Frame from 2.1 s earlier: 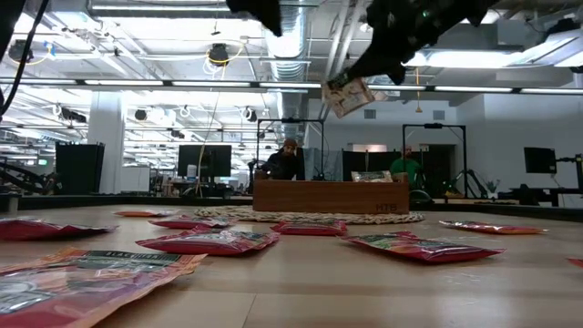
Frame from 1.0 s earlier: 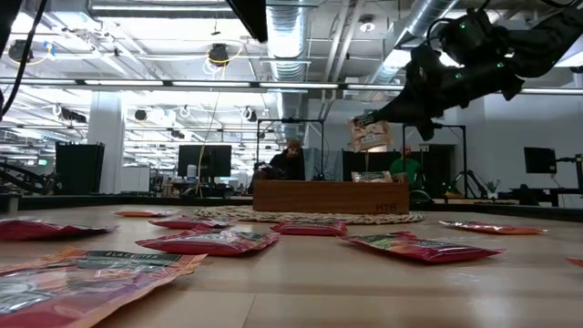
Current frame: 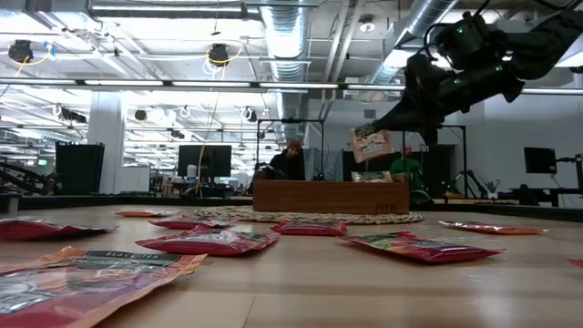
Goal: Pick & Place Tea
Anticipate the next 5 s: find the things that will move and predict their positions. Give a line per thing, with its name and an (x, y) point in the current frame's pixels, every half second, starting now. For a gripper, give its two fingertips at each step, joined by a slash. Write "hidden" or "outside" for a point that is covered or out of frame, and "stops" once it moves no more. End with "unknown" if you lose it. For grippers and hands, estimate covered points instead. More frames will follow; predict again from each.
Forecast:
beige tea packet: (372, 143) (371, 150) (367, 170) (368, 172) (369, 174) (370, 176) (371, 179) (377, 177) (382, 181) stops
robot's left gripper: outside (178, 32)/(178, 11) (174, 41)/(171, 19) (171, 43)/(168, 21) (171, 44)/(168, 21) (171, 44)/(168, 19) (170, 43)/(167, 18) (170, 43)/(167, 18) (170, 41)/(166, 15) (172, 38)/(167, 13) (175, 49)/(171, 26)
robot's right gripper: (375, 127)/(375, 127) (375, 133)/(375, 133) (368, 155)/(368, 155) (377, 151)/(377, 151) (378, 153)/(378, 153) (370, 163)/(370, 163) (371, 166)/(371, 166) (380, 162)/(380, 162) (381, 160)/(384, 166) (380, 138)/(383, 142) (384, 161)/(385, 162)

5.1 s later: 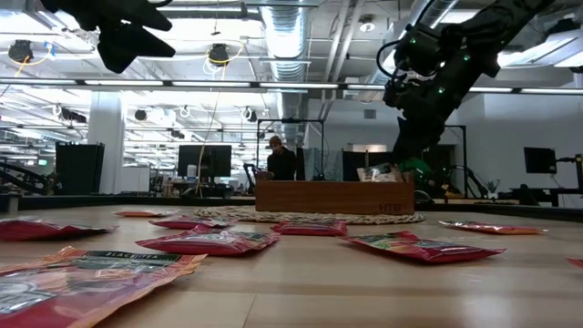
beige tea packet: (381, 183) (381, 178) (380, 170) (380, 170) (380, 170) (380, 170) (381, 171) (383, 171) (383, 172) (383, 172) (381, 179)
robot's right gripper: (388, 164)/(390, 166) (392, 162)/(393, 163) (397, 163)/(398, 165) (405, 147)/(406, 148) (375, 141)/(376, 142) (382, 159)/(383, 160) (384, 161)/(384, 161) (385, 162)/(385, 162) (387, 163)/(388, 163) (387, 161)/(389, 163) (388, 134)/(390, 136)

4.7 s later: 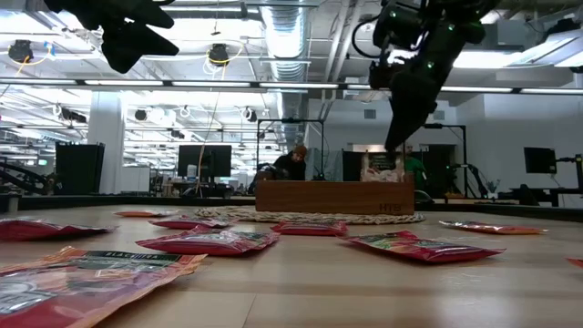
orange-red tea packet: (493, 228) (493, 228) (493, 228) (493, 228) (493, 228) (492, 228) (491, 228) (497, 224) (452, 171) (345, 81) (334, 146)
robot's right gripper: (386, 151)/(387, 152) (407, 128)/(407, 131) (508, 105)/(502, 113) (525, 144)/(513, 149) (496, 151)/(470, 159) (492, 210)/(458, 206) (501, 243)/(464, 237) (494, 240)/(487, 240) (485, 161)/(485, 161) (345, 82)/(345, 82) (335, 155)/(335, 154)

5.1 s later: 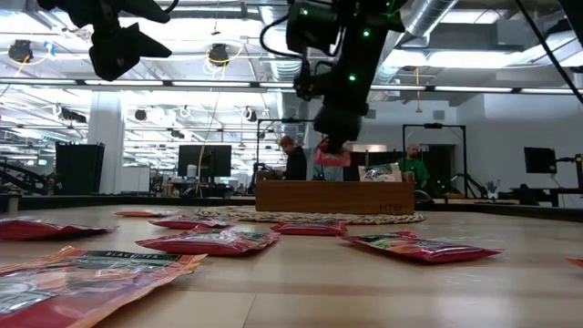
orange-red tea packet: (332, 155) (332, 170) (332, 174) (332, 176) hidden hidden hidden hidden hidden hidden hidden
robot's left gripper: (171, 51)/(168, 20) (172, 51)/(169, 22) (172, 51)/(168, 22) (172, 51)/(168, 22) (172, 51)/(168, 22) (172, 51)/(168, 22) (172, 52)/(168, 23) (172, 54)/(168, 26) (168, 67)/(165, 42) (161, 77)/(159, 55) (150, 90)/(147, 70)
robot's right gripper: (332, 153)/(332, 153) (331, 164)/(331, 164) (333, 170)/(333, 170) (332, 174)/(333, 172) (331, 177)/(333, 173) (331, 180)/(335, 170) (334, 166)/(338, 157) (337, 121)/(341, 116) (422, 20)/(412, 37) outside outside

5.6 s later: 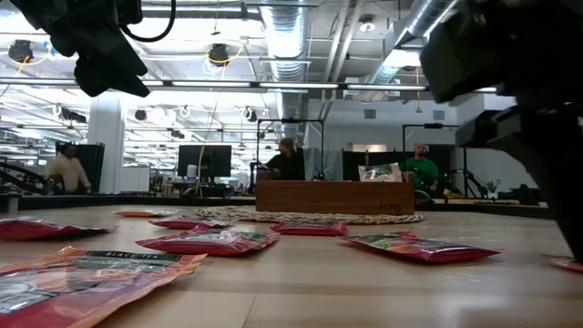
orange-red tea packet: (575, 264) (571, 261) (568, 258) (565, 255) (502, 201) (439, 148) (376, 94) (357, 123) (338, 152) (331, 167) (332, 176)
robot's right gripper: outside outside/(581, 223) outside/(571, 215) outside/(567, 277) outside/(581, 281) (533, 153)/(533, 153) (374, 90)/(374, 90) (329, 145)/(329, 145) (327, 151)/(327, 151) (328, 152)/(328, 152) (330, 158)/(330, 158)

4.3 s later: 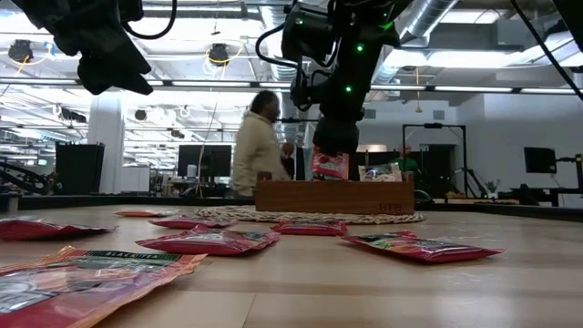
orange-red tea packet: (331, 164) (332, 171) (332, 182) (331, 183) (331, 186) stops
robot's left gripper: (153, 90)/(149, 70) (153, 90)/(150, 71) (157, 87)/(152, 69) (157, 86)/(152, 70) (165, 56)/(157, 38) (130, 84)/(117, 59) (121, 97)/(107, 69) (138, 31)/(124, 0) (146, 83)/(141, 67) (141, 139)/(148, 135) (160, 158)/(157, 163)
robot's right gripper: (329, 152)/(329, 152) (332, 156)/(332, 156) (330, 168)/(330, 168) (328, 170)/(328, 169) (327, 176)/(329, 169) (326, 157)/(328, 148) (339, 106)/(339, 100) (391, 31)/(393, 34) (422, 23)/(426, 31) (432, 25)/(432, 38) (454, 13)/(450, 28)

